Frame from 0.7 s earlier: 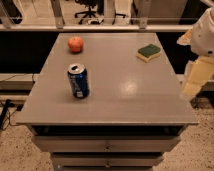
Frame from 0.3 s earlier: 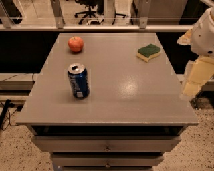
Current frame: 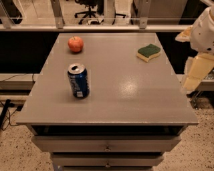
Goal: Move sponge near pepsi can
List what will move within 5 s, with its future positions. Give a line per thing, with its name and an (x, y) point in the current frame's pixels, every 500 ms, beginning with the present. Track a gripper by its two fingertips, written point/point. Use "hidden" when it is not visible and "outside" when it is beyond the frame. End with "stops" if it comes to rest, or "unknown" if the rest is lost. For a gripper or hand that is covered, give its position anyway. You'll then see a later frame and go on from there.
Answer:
robot gripper: (185, 92)/(176, 39) (178, 75)/(167, 29) (169, 65)/(156, 25) (158, 61)/(146, 25) (148, 60)/(140, 26) (147, 63)/(137, 31) (150, 63)/(139, 34) (152, 64)/(140, 36) (154, 64)/(141, 38) (155, 64)/(142, 44) (152, 61)/(144, 48)

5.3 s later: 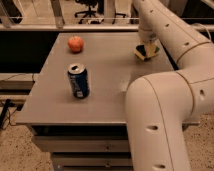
green and yellow sponge: (147, 51) (143, 54) (135, 60) (127, 68) (121, 74) (115, 77) (110, 80) (106, 83) (105, 87) stops
robot gripper: (149, 57)/(144, 50) (146, 62)/(141, 54) (137, 69)/(132, 60) (129, 77)/(125, 67) (123, 84)/(119, 73) (117, 86)/(114, 76) (111, 90)/(108, 76) (107, 93)/(105, 71) (110, 94)/(105, 59) (127, 84)/(122, 49) (152, 73)/(145, 37)

